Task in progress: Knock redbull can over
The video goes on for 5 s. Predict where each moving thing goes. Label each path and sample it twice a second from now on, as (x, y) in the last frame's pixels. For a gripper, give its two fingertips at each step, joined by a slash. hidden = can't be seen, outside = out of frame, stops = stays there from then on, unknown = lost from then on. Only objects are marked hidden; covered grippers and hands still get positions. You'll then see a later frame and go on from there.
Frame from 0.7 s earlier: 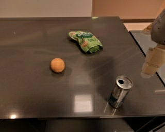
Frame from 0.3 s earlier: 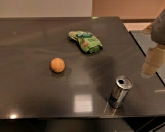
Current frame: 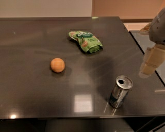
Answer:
silver and blue Red Bull can: (120, 92) (120, 92) (120, 92) (120, 92) (120, 92) (120, 92) (120, 92) (119, 91) (118, 88) (117, 82) (113, 73)
robot gripper with beige fingers: (139, 32)/(142, 77) (127, 39)/(137, 82) (117, 45)/(134, 87) (112, 48)/(136, 91) (108, 53)/(137, 96) (105, 58)/(138, 102) (103, 62)/(139, 106) (106, 74)/(128, 101) (109, 78)/(122, 95) (109, 73)/(119, 88) (106, 64)/(114, 78)

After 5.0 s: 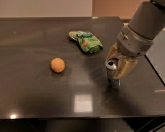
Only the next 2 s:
silver and blue Red Bull can: (113, 73) (112, 70) (111, 67) (110, 66) (109, 65)
robot gripper with beige fingers: (106, 64)/(114, 78) (105, 60)/(112, 74) (103, 57)/(110, 72) (101, 56)/(108, 70) (100, 56)/(107, 69)

